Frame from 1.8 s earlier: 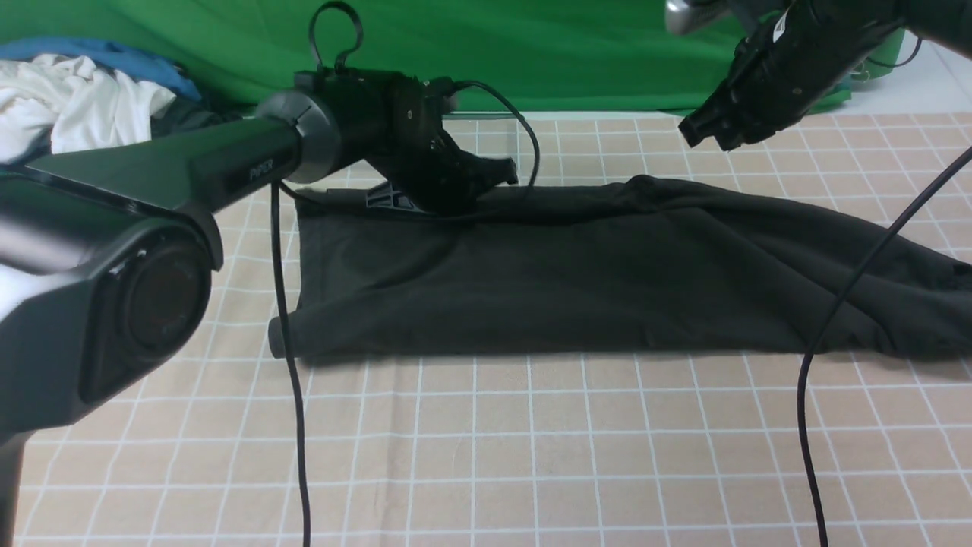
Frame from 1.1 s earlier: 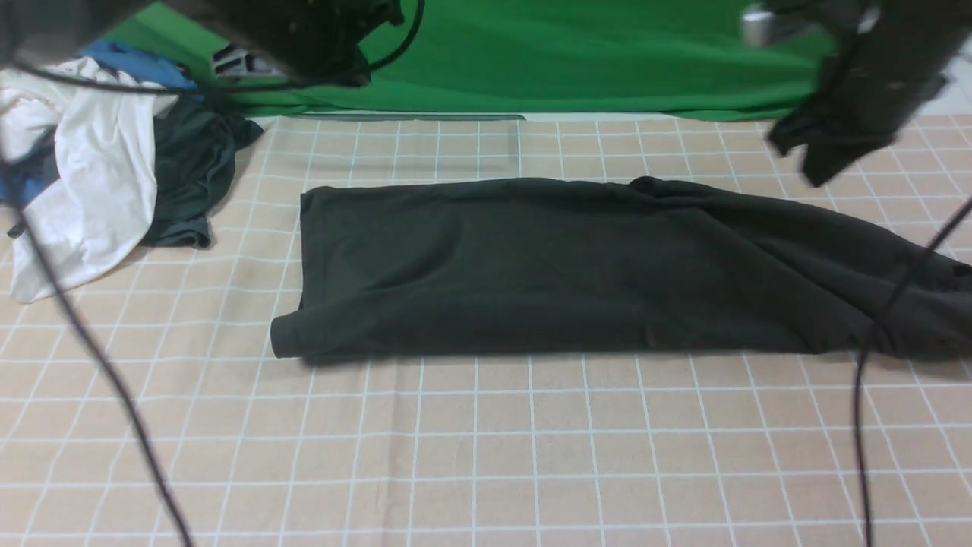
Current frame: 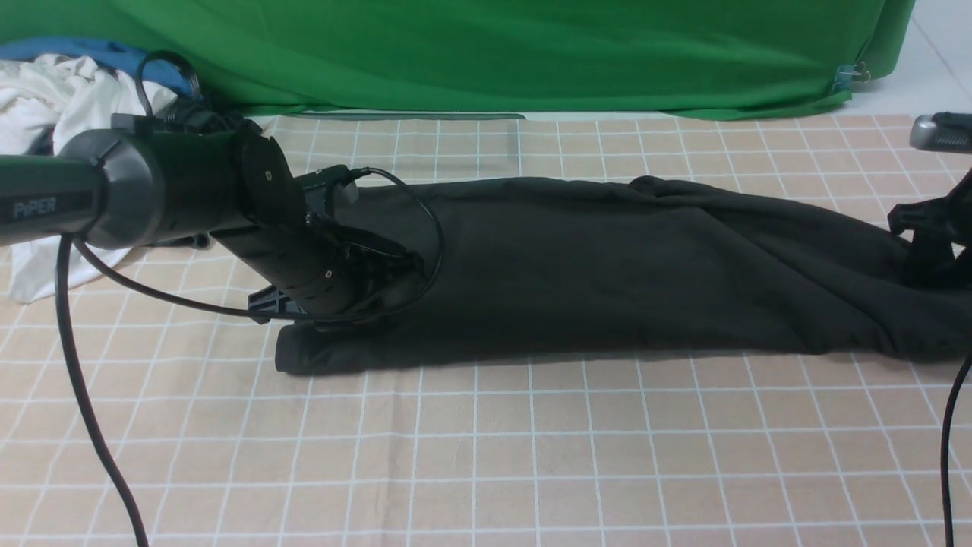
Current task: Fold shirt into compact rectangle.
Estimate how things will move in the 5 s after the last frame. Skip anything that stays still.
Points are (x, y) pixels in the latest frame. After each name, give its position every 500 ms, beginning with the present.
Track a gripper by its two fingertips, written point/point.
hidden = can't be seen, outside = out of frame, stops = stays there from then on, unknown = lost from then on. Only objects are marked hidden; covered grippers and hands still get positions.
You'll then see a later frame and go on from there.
dark grey shirt: (615, 273) (620, 271) (622, 270) (620, 272) (620, 273) (620, 273) (621, 277) (623, 280) (623, 280) (638, 280) (647, 277)
robot's left gripper: (379, 330)/(381, 329) (378, 330)/(380, 329) (378, 328)/(380, 328) (373, 264)/(374, 264) (365, 345)/(366, 345) (367, 345)/(368, 344) (367, 344)/(368, 344) (355, 307)/(356, 307) (336, 298)/(337, 297) (328, 282)/(330, 282) (306, 252)/(308, 252)
robot's right gripper: (911, 272)/(956, 276) (942, 214)/(947, 214) (966, 193)/outside outside outside outside outside outside outside outside outside

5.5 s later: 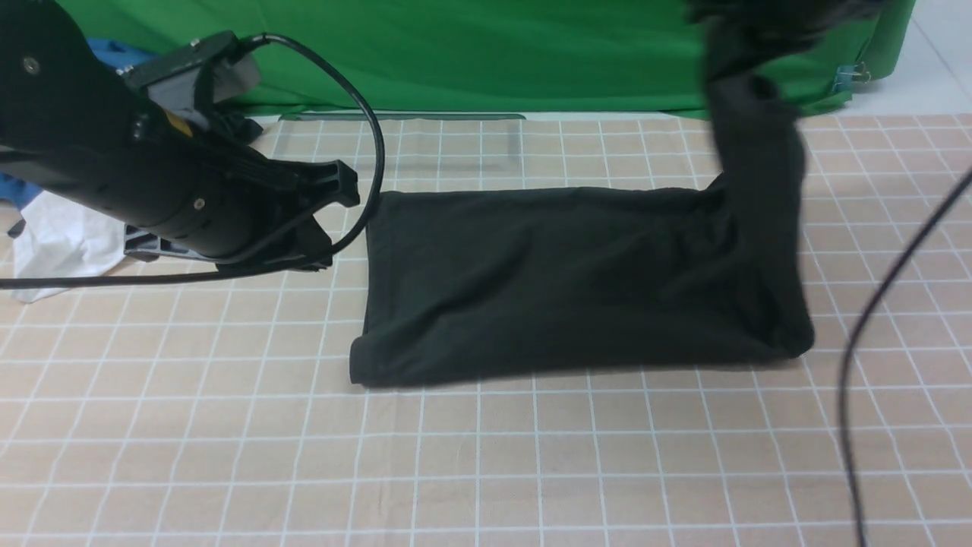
dark grey shirt: (611, 266) (586, 270) (561, 275) (536, 280) stops
robot's left gripper: (317, 253)/(318, 253) (321, 257)/(322, 256) (321, 256)/(323, 255) (321, 254)/(323, 253) (340, 230)/(342, 230) (342, 244)/(343, 243) (259, 216)/(261, 216) (122, 376)/(124, 376) (91, 403)/(92, 403) (95, 409)/(96, 409) (49, 370)/(51, 370)
robot's right gripper: (705, 66)/(720, 66) (464, 166)/(478, 167) (388, 212)/(402, 213) (369, 237)/(404, 237) (661, 57)/(665, 56) outside outside outside outside outside outside

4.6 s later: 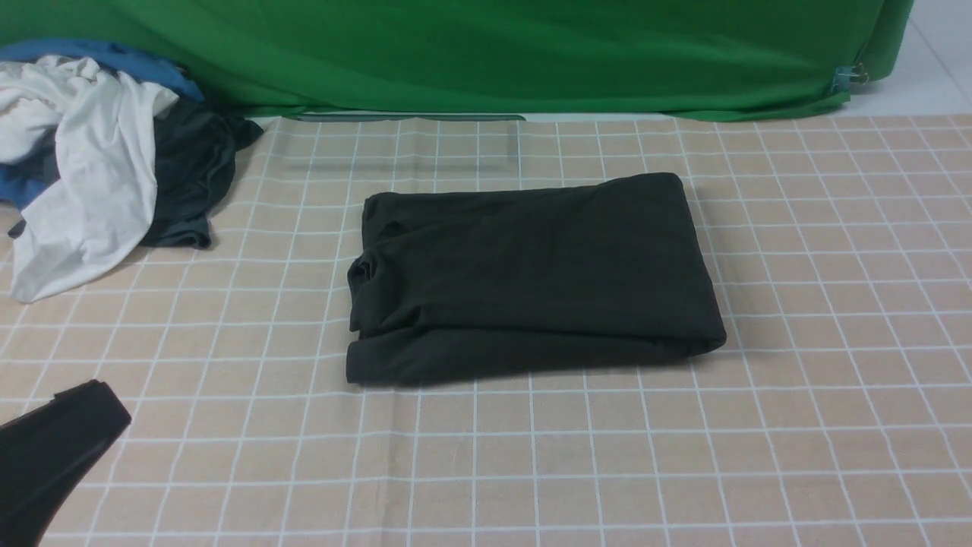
robot's left gripper: (95, 409)/(96, 409) (55, 420)/(57, 420) (59, 470)/(60, 469) stops

